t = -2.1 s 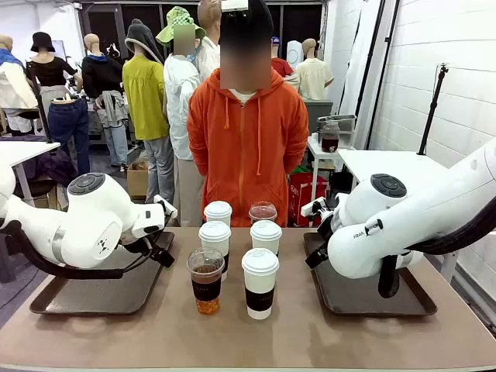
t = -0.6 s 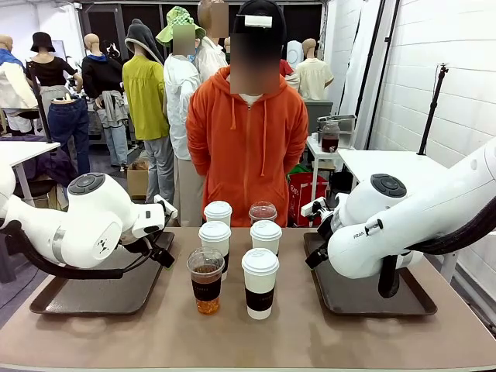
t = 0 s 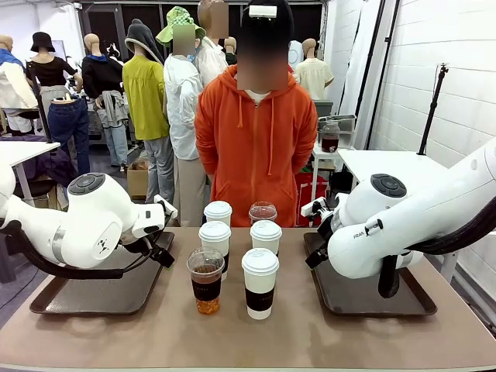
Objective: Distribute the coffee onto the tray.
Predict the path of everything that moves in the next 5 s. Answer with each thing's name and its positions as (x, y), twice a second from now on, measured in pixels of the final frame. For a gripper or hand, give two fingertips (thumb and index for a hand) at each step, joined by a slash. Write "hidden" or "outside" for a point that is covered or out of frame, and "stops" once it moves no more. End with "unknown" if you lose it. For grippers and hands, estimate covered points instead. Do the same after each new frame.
hand on the left: outside outside outside outside outside outside outside outside (203, 209)/(198, 217) (228, 195)/(202, 201) (227, 189)/(200, 197)
robot's left gripper: (168, 265)/(147, 251) (168, 265)/(147, 251) (164, 252)/(143, 239) (153, 220)/(130, 207) (152, 214)/(129, 201) (152, 202)/(130, 190) (142, 186)/(122, 178) (141, 181)/(123, 174) stops
robot's right gripper: (332, 252)/(310, 266) (332, 252)/(310, 266) (331, 241)/(310, 255) (340, 214)/(320, 228) (342, 204)/(323, 220) (347, 191)/(331, 206) (349, 179)/(338, 191) (347, 180)/(336, 192) (348, 180)/(337, 191) (348, 177)/(338, 188) (341, 166)/(333, 176)

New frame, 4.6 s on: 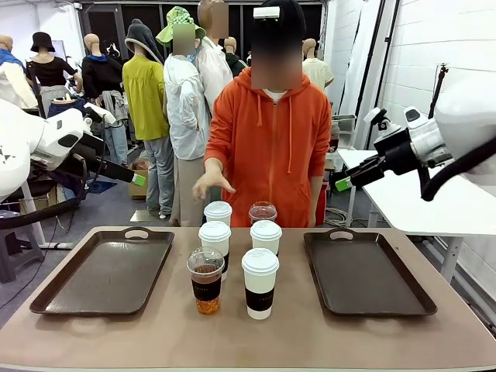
white lidded paper cup: (219, 228) (213, 219) (206, 210) (135, 207) (106, 221) (105, 226) stops
hand on the left: (234, 191)/(203, 198) (226, 189)/(199, 196) (217, 186)/(195, 195) (147, 186)/(123, 185) (117, 203)/(93, 198) (164, 216)/(147, 216) (227, 225)/(221, 231) (225, 226)/(220, 233) (223, 228)/(219, 235) (221, 224)/(214, 231) (221, 214)/(204, 221)
robot's right gripper: (347, 175)/(338, 186) (339, 167)/(331, 177) (332, 171)/(325, 183) (333, 172)/(326, 185) (321, 174)/(318, 186) (315, 186)/(315, 199) (312, 199)/(314, 210) (314, 199)/(316, 210) (308, 206)/(310, 216) (299, 212)/(302, 223) (288, 219)/(292, 230)

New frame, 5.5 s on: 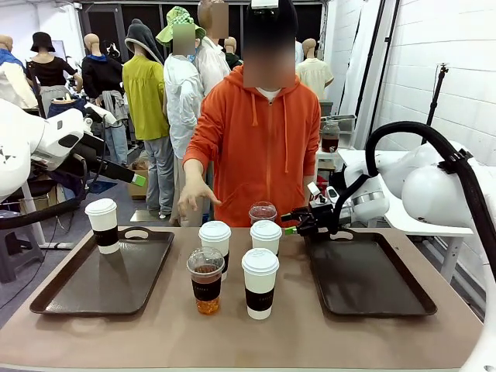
white lidded paper cup: (216, 251) (217, 250) (218, 249) (154, 222) (119, 228) (92, 242) (85, 245) stops
clear iced coffee cup: (263, 228) (263, 228) (263, 228) (263, 228) (263, 228) (263, 228) (262, 228) (263, 227) (282, 208) (307, 201) (323, 210)
hand on the left: (220, 203)/(195, 210) (237, 222)/(208, 224) (235, 226)/(218, 231) (172, 199)/(144, 200) (136, 209)/(106, 207) (107, 228)/(78, 224) (116, 207)/(87, 205) (205, 217)/(195, 222) (226, 227)/(221, 233) stops
hand on the right: (306, 218)/(308, 226) (305, 218)/(307, 226) (305, 218)/(307, 226) (305, 218)/(307, 226) (304, 216)/(306, 224) (303, 213)/(304, 221) (304, 214)/(306, 222) (310, 221)/(311, 228) (313, 225)/(314, 231) stops
robot's right gripper: (282, 220)/(286, 231) (277, 220)/(280, 231) (274, 222)/(277, 233) (270, 223)/(273, 234) (265, 224)/(268, 234) (260, 225)/(263, 235) (258, 227)/(260, 235) (259, 227)/(261, 233) (276, 205)/(278, 210) (303, 202)/(305, 207) (323, 210)/(326, 217)

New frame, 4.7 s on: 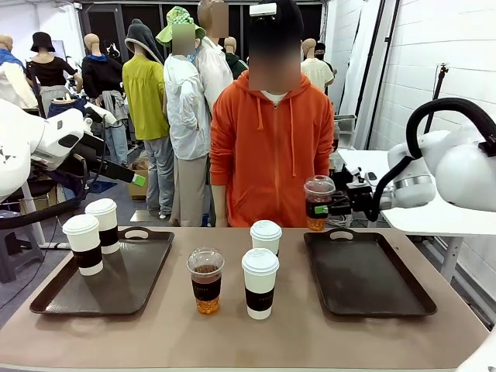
white lidded paper cup: (265, 250) (265, 250) (265, 250) (265, 250) (265, 250) (268, 239) (253, 207) (172, 201) (142, 225) stops
clear iced coffee cup: (318, 203) (326, 214) (330, 224) (328, 226) stops
hand on the left: (226, 229)/(222, 236) (225, 229)/(221, 236) (229, 225)/(222, 233) (251, 205)/(234, 218) (270, 205)/(250, 219) (276, 214)/(265, 224) (255, 183)/(242, 194) (184, 176)/(158, 184) (157, 208)/(133, 202) (181, 188)/(153, 188) (239, 218)/(233, 222)
robot's right gripper: (314, 204)/(316, 210) (326, 214)/(329, 221) (325, 225)/(328, 233) (322, 226)/(325, 234) (322, 228)/(324, 234) (324, 227)/(328, 235) (331, 229)/(334, 237) (342, 235)/(345, 242) (342, 235)/(344, 242) (342, 235)/(344, 242) (347, 234)/(349, 241)

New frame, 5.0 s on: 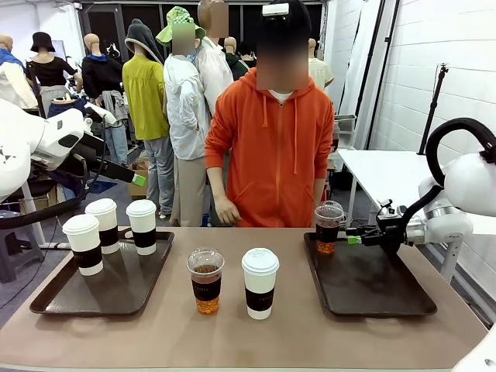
white lidded paper cup: (260, 283) (260, 283) (260, 283) (260, 283) (260, 283) (260, 283) (260, 279) (257, 247) (242, 186) (218, 173) (177, 176)
hand on the left: (239, 218)/(233, 222) (226, 223)/(221, 229) (221, 226)/(217, 232) (218, 227)/(214, 233) (211, 226)/(207, 232) (208, 224)/(203, 229) (207, 220)/(202, 225) (215, 203)/(207, 213) (231, 162)/(224, 176) (208, 151)/(204, 166) (172, 155)/(163, 168)
hand on the right: (314, 226)/(315, 232) (313, 226)/(315, 232) (311, 225)/(312, 231) (309, 214)/(311, 221) (296, 177)/(299, 186) (262, 200)/(271, 216) (244, 244)/(258, 264) (247, 213)/(257, 231) (244, 163)/(249, 176) (252, 162)/(253, 175) (265, 171)/(265, 183)
robot's right gripper: (347, 234)/(349, 241) (350, 245)/(354, 254) (331, 252)/(339, 265) (324, 263)/(332, 278) (324, 260)/(331, 276) (325, 260)/(332, 276) (325, 260)/(332, 276) (325, 260)/(332, 276) (325, 260)/(332, 276) (325, 260)/(332, 276) (320, 259)/(327, 275)

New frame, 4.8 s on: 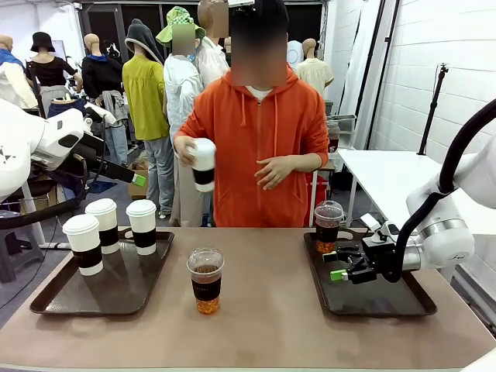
white lidded paper cup: (203, 165) (138, 193) (73, 221) (59, 252) (59, 261) (61, 263) stops
hand on the left: (195, 145)/(192, 160) (137, 169)/(119, 181) (80, 194)/(46, 201) (74, 232)/(35, 228) (123, 230)/(95, 228) (182, 217)/(168, 220) (221, 218)/(215, 224) (223, 227)/(218, 233) (221, 227)/(216, 233) outside outside
hand on the right: (257, 162)/(256, 175) (277, 184)/(279, 195) (297, 206)/(302, 214) (298, 210)/(301, 217) (301, 214)/(303, 221) (306, 219)/(308, 226) (312, 222)/(314, 229) (315, 224)/(317, 231) (311, 223)/(313, 229) outside outside
robot's right gripper: (324, 260)/(331, 276) (311, 261)/(317, 276) (294, 261)/(295, 278) (276, 264)/(276, 282) (275, 263)/(275, 281) (267, 261)/(266, 278) (245, 263)/(243, 280) (233, 267)/(231, 285) (224, 272)/(223, 290) (221, 273)/(219, 291) (214, 274)/(213, 292)

